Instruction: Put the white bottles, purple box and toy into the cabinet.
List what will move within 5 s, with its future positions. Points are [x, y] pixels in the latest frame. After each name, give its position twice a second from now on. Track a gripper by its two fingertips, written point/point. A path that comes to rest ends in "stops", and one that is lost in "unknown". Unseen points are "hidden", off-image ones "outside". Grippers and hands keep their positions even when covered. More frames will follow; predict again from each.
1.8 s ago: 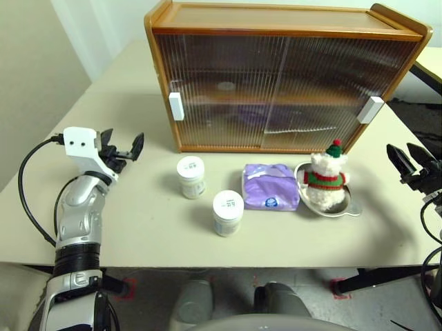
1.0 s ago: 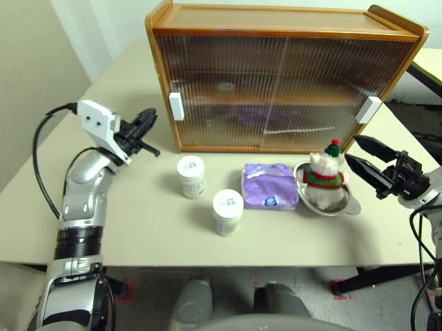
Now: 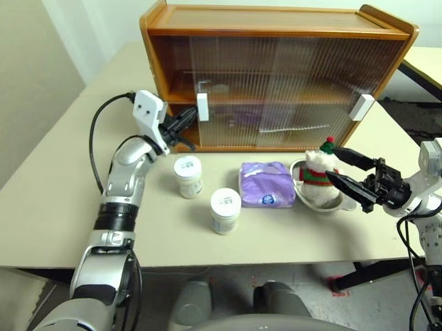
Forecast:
ribbed glass sliding door: [248, 90] [283, 90] [296, 88] [296, 87] [300, 88] [305, 88] [305, 88] [305, 88] [308, 88] stops
white bottle: [189, 177] [183, 179] [180, 181] [177, 181] [179, 180] [182, 179] [182, 179] [182, 179] [190, 162] [198, 141] [202, 127]
white bottle: [225, 211] [220, 212] [218, 213] [216, 213] [217, 213] [220, 213] stops
purple soft package: [267, 185] [260, 184] [258, 184] [256, 183] [258, 184] [261, 184] [261, 184] [262, 184] stops
left gripper: [196, 108]/[198, 110] [229, 105]/[230, 108] [241, 104]/[242, 107] [205, 100]/[221, 113] [158, 140]/[180, 161] [154, 170]/[172, 192] [169, 174]/[185, 195] [182, 177]/[197, 198] [188, 161]/[205, 179] [192, 143]/[211, 155] [195, 132]/[214, 139]
right gripper: [325, 172]/[332, 149] [322, 172]/[328, 146] [320, 170]/[326, 144] [311, 169]/[316, 143] [297, 173]/[300, 146] [290, 173]/[293, 147] [289, 171]/[293, 146] [288, 170]/[292, 145] [286, 168]/[290, 143] [282, 167]/[287, 143] [278, 164]/[286, 141]

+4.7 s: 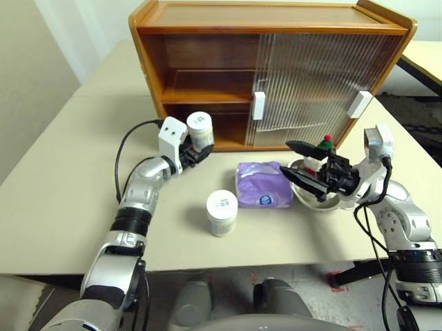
white bottle: [200, 132] [204, 123] [212, 122] [211, 121] [211, 121] [214, 121] stops
left gripper: [194, 137]/[213, 146] [195, 128]/[215, 135] [203, 126]/[223, 132] [199, 124]/[225, 132] [194, 125]/[219, 132] [188, 127]/[203, 131] [190, 125]/[197, 128] [193, 123]/[198, 125] [195, 123]/[200, 125] [204, 119]/[208, 122] [202, 118]/[206, 121]
right gripper: [280, 167]/[285, 143] [276, 163]/[286, 140] [276, 169]/[286, 145] [275, 171]/[284, 146] [273, 172]/[282, 146] [270, 174]/[278, 149] [268, 177]/[275, 151] [268, 175]/[276, 150] [265, 176]/[273, 150] stops

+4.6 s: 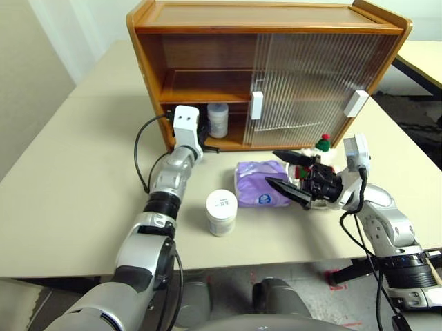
ribbed glass sliding door: [306, 87] [305, 87] [303, 86] [298, 85] [294, 85] [293, 86] [294, 86] [295, 86] stops
white bottle: [218, 120] [216, 120] [218, 120] [230, 118] [229, 118] [227, 119] [229, 119] [230, 119] stops
white bottle: [222, 212] [221, 212] [220, 213] [216, 214] [214, 214] [213, 214] [213, 214] [214, 214] [218, 213] [210, 184] [201, 141]
purple soft package: [262, 184] [261, 184] [260, 183] [257, 183] [254, 183] [253, 183] [254, 184] stops
left gripper: [204, 119]/[207, 122] [202, 117]/[206, 120] [204, 116]/[208, 119] [216, 118]/[220, 120] [210, 122]/[218, 129] [189, 152]/[204, 174] [184, 188]/[191, 219] [207, 203]/[210, 237] [217, 206]/[221, 235] [207, 180]/[216, 202] [194, 144]/[211, 155]

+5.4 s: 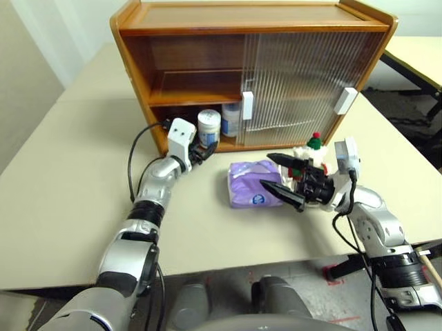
white bottle: [209, 129] [204, 123] [202, 122] [201, 122] [201, 122] [202, 122] [199, 123] [196, 123] [196, 123] [199, 123] [200, 123]
purple soft package: [256, 184] [257, 184] [256, 184] [256, 184] [257, 183] [257, 183] [255, 183] [250, 182] [230, 171] [191, 161] [168, 166]
left gripper: [200, 134]/[218, 142] [195, 129]/[214, 134] [191, 131]/[213, 136] [188, 133]/[213, 139] [193, 141]/[214, 148] [220, 150]/[220, 154] [233, 168]/[228, 173] [234, 177]/[228, 182] [213, 155]/[209, 161] [197, 130]/[193, 136] [173, 131]/[169, 138]

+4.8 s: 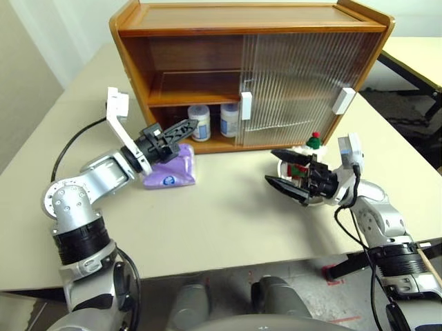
purple soft package: [168, 166] [168, 166] [165, 167] [173, 170] [188, 115] [197, 82] [199, 75] [202, 76] [208, 77] [206, 76] [206, 73]
left gripper: [198, 121]/[195, 128] [135, 146]/[130, 152] [162, 161]/[155, 170] [159, 166]/[155, 171] [169, 113]/[167, 118] [177, 81]/[177, 88] [179, 67]/[181, 74] [181, 62]/[181, 74] [182, 65]/[180, 80] [195, 76]/[194, 85] [206, 82]/[206, 86]

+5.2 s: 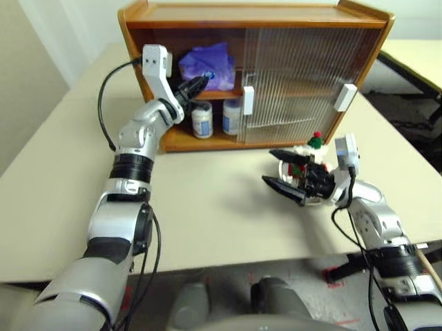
ribbed glass sliding door: [298, 83] [298, 84] [293, 85] [292, 84] [291, 84] [288, 84] [279, 83] [257, 84] [236, 87] [244, 87] [255, 85]
white bottle: [232, 116] [232, 117] [227, 118] [226, 118] [225, 119] [223, 119] [220, 119] [215, 119] [213, 119] [221, 119] [230, 118]
white bottle: [202, 120] [202, 121] [197, 122] [196, 123] [195, 123] [193, 123] [190, 123] [184, 124] [183, 124] [191, 123] [199, 121]
purple soft package: [207, 68] [210, 66] [204, 66] [203, 67] [202, 67] [200, 67] [197, 68] [189, 70] [188, 71] [198, 68] [207, 66]
left gripper: [208, 77]/[208, 80] [215, 75]/[215, 79] [220, 84]/[220, 88] [243, 93]/[242, 97] [265, 103]/[265, 106] [254, 99]/[254, 102] [239, 97]/[239, 100] [218, 98]/[218, 101] [189, 103]/[189, 106] [151, 113]/[152, 117] [175, 104]/[176, 109]
right gripper: [262, 177]/[269, 151] [262, 175]/[269, 150] [260, 174]/[267, 150] [261, 174]/[269, 149] [263, 173]/[271, 149] [263, 173]/[271, 149] [263, 172]/[271, 148] [262, 172]/[270, 148] [261, 169]/[269, 144] [263, 163]/[271, 141] [265, 163]/[272, 141]

